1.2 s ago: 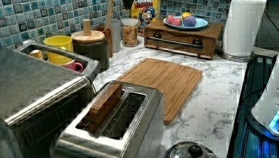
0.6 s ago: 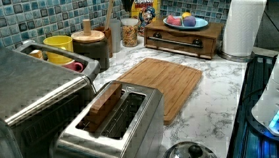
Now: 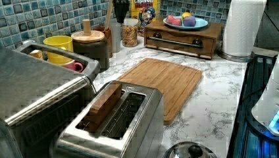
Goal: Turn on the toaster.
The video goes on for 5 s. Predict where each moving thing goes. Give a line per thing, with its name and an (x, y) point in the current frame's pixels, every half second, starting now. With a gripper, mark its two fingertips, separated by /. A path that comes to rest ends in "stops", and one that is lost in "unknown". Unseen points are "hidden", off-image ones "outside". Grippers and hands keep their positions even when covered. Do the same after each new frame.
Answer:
brown wooden toast block: (105, 109) (105, 109) (105, 109) (105, 109) (105, 109) (105, 109) (105, 110) (104, 114) (103, 119) (102, 122) (102, 122)
black robot gripper: (120, 22)/(122, 21) (127, 43)/(129, 41) (133, 62)/(135, 61) (140, 75)/(142, 74) (143, 81)/(145, 79) (144, 85)/(146, 84) (145, 89)/(146, 88) (144, 95)/(146, 94) (143, 100)/(145, 99) (141, 104)/(143, 103) (140, 105)/(142, 104)

